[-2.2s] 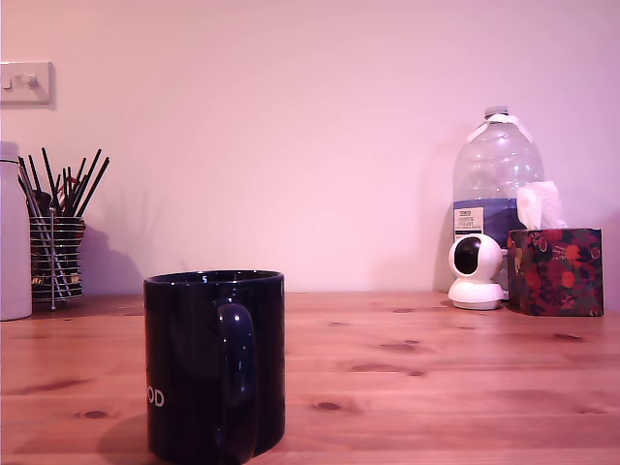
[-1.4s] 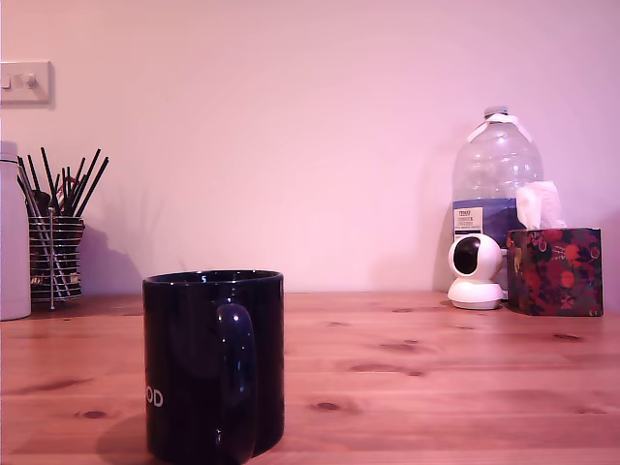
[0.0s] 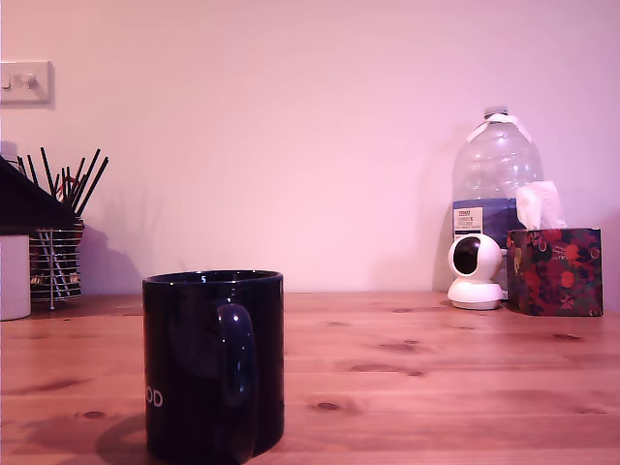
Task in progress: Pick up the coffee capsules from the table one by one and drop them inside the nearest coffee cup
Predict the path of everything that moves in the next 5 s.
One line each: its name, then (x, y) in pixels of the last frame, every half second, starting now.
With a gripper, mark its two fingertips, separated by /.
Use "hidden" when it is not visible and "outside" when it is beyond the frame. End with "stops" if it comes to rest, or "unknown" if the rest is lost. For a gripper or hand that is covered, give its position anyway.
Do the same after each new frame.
gripper: (26, 226)/(61, 214) (60, 262)/(91, 254) (65, 316)/(89, 323) (100, 323)/(123, 329) (135, 333)/(155, 338) (176, 336)/(195, 342) (206, 341)/(226, 348) (232, 341)/(251, 348) (233, 359)/(244, 362) (241, 354)/(249, 354) (224, 299)/(232, 296)

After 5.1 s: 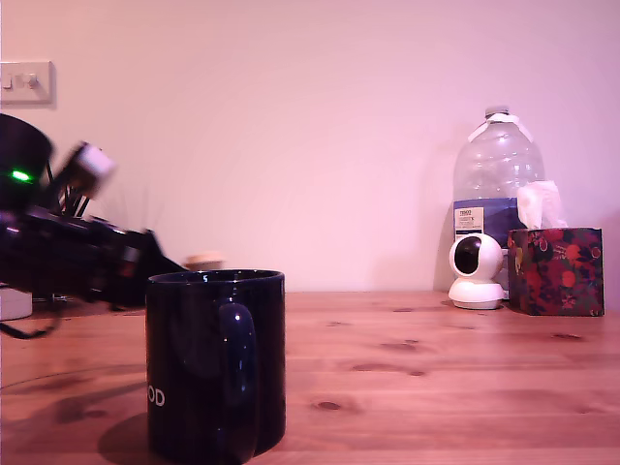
small white cup-shaped coffee capsule: (203, 281) (167, 220) (144, 186) (150, 177) (195, 215) (222, 249) (226, 253) hidden hidden hidden hidden
gripper: (212, 299)/(219, 296) (172, 229)/(179, 223) (127, 223)/(134, 213) (145, 206)/(155, 196) (177, 238)/(191, 228) (204, 287)/(219, 285) (207, 286)/(222, 285) (204, 252)/(231, 247) (192, 233)/(228, 226) (191, 184)/(198, 182) (32, 185)/(32, 185)

